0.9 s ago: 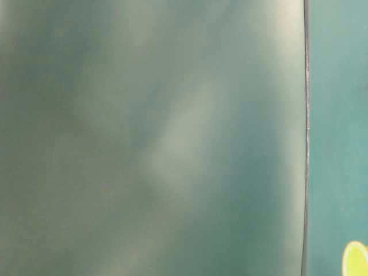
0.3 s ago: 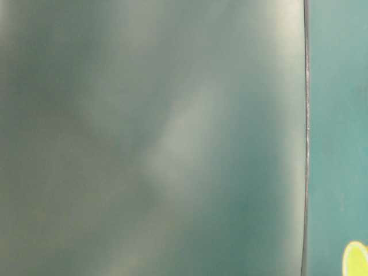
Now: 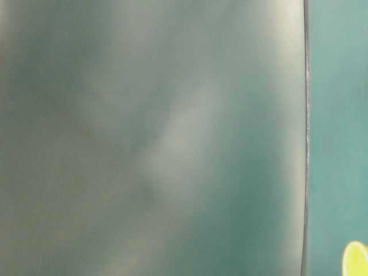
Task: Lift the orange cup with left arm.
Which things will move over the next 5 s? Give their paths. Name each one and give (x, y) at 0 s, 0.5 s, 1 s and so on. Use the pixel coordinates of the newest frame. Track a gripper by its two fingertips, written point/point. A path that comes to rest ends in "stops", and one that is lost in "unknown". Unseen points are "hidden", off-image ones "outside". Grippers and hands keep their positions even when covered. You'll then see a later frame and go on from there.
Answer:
orange cup: (358, 263) (358, 263) (358, 263) (358, 263) (358, 263) (357, 261) (357, 256) (357, 255) (342, 258) (309, 260) (254, 262)
black gripper: outside outside outside outside outside outside (362, 260)/(367, 275) (363, 257)/(367, 274) (349, 255)/(362, 268) (315, 255)/(334, 265) (258, 258)/(271, 266)

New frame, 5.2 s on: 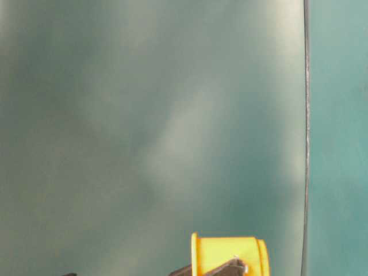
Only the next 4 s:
orange cup: (229, 263) (224, 264) (219, 264) (216, 265) stops
black gripper: (233, 259)/(243, 266) (228, 261)/(238, 268) (224, 262)/(233, 269) (220, 264)/(229, 270) stops

